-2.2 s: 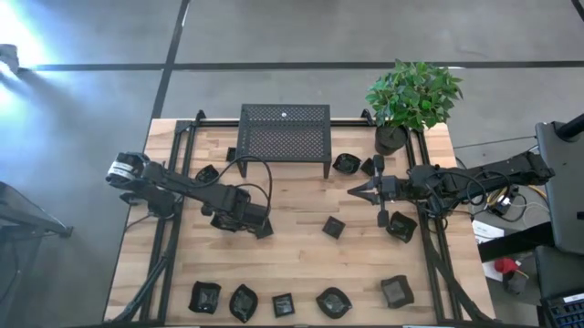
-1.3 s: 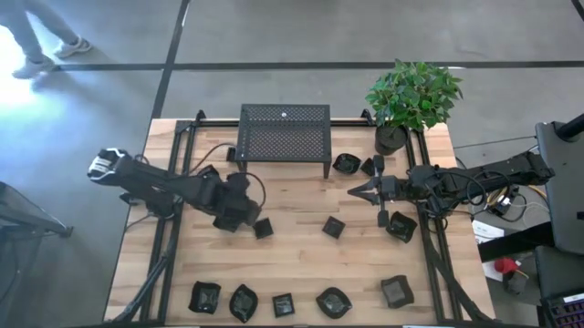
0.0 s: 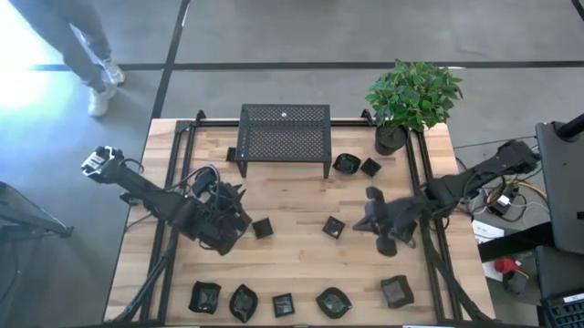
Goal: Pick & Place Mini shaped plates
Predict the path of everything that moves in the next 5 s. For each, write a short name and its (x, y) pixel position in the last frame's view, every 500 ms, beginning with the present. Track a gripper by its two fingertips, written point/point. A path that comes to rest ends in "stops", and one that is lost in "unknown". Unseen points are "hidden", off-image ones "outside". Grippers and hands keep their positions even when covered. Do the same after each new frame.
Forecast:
black wavy square bowl: (401, 227) hidden hidden hidden hidden (400, 226) (392, 222) (376, 213) (358, 207) (339, 200) (322, 195)
robot's left gripper: (242, 186)/(245, 189) (242, 186)/(245, 189) (242, 185)/(245, 188) (242, 185)/(245, 188) (242, 185)/(245, 188) (242, 185)/(245, 189) (243, 186)/(246, 190) (243, 187)/(246, 190) (254, 189)/(257, 193) (271, 193)/(273, 197) (282, 199)/(283, 203)
robot's right gripper: (354, 230)/(354, 230) (375, 234)/(375, 233) (389, 234)/(390, 232) (396, 236)/(400, 231) (394, 239)/(398, 235) (395, 238)/(398, 234) (389, 236)/(389, 236) (371, 225)/(371, 225) (352, 211)/(352, 211) (333, 204)/(333, 203) (326, 207)/(326, 207)

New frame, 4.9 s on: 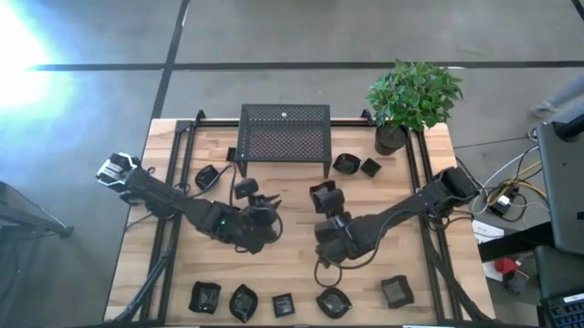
black wavy square bowl: (323, 194) (317, 197) (315, 198) (314, 201) (313, 206) (312, 208) (311, 208) (309, 207) (308, 206) (306, 205) (297, 206)
robot's left gripper: (279, 196)/(280, 200) (297, 210)/(296, 214) (301, 204)/(299, 208) (302, 205)/(301, 208) (303, 210)/(301, 213) (301, 211)/(299, 214) (300, 212)/(299, 213) (299, 213)/(299, 213) (298, 213)/(298, 213) (296, 213)/(296, 213) (286, 213)/(286, 213)
robot's right gripper: (327, 206)/(327, 206) (323, 209)/(323, 209) (319, 211)/(319, 211) (319, 214)/(319, 214) (318, 221)/(318, 221) (318, 221)/(318, 221) (317, 221)/(317, 221) (318, 219)/(318, 219) (317, 220)/(317, 219) (319, 224)/(315, 217) (320, 225)/(318, 218)

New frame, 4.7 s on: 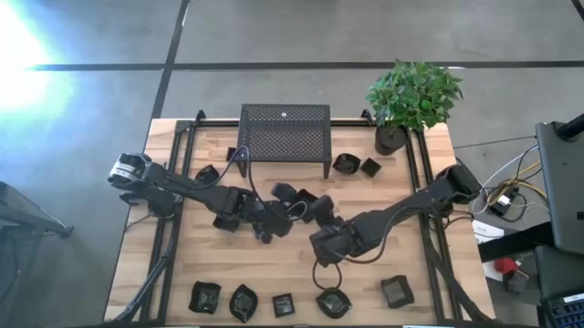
black wavy square bowl: (306, 204) (292, 207) (264, 208) (250, 211) (237, 214) (229, 216) stops
robot's left gripper: (293, 213)/(293, 213) (278, 216)/(278, 216) (253, 218)/(253, 218) (230, 223)/(230, 223) (217, 220)/(217, 220) (219, 226)/(219, 226) (220, 227)/(220, 227) (222, 227)/(222, 227) (223, 228)/(222, 228) (227, 226)/(225, 229) (239, 213)/(239, 217)

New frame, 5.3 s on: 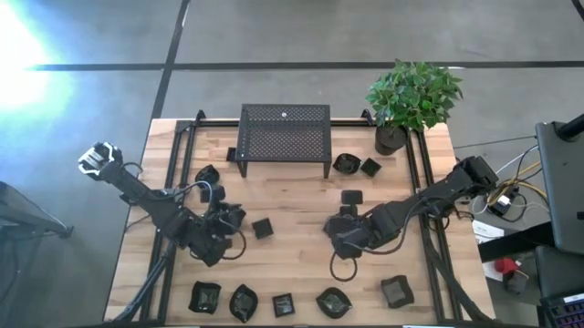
robot's right gripper: (337, 223)/(337, 216) (353, 207)/(357, 202) (368, 181)/(372, 177) (362, 175)/(366, 172) (364, 177)/(368, 173) (365, 175)/(368, 173) (366, 175)/(367, 173) (366, 173)/(366, 173) (365, 174)/(365, 174) (358, 181)/(358, 181) (348, 196)/(348, 196)

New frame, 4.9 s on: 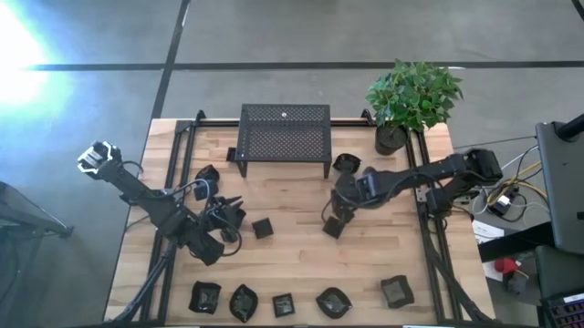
robot's right gripper: (349, 194)/(349, 194) (354, 204)/(354, 204) (351, 211)/(351, 211) (348, 212)/(350, 210) (350, 214)/(352, 210) (351, 214)/(353, 211) (353, 209)/(353, 209) (343, 213)/(343, 213) (339, 222)/(339, 222) (338, 228)/(338, 228) (335, 232)/(335, 232)

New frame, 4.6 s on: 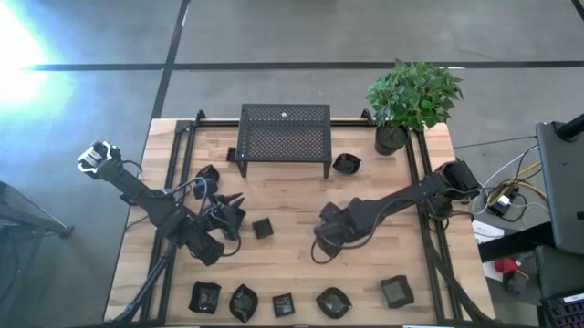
robot's left gripper: (242, 194)/(244, 197) (243, 195)/(245, 198) (251, 207)/(253, 211) stops
robot's right gripper: (338, 228)/(338, 228) (335, 232)/(335, 232) (333, 234)/(334, 234) (334, 234)/(334, 234) (334, 234)/(334, 234) (333, 236)/(336, 232) (314, 233)/(315, 229) (290, 233)/(290, 229) (276, 234)/(276, 230) (272, 234)/(271, 230) (268, 235)/(267, 231)

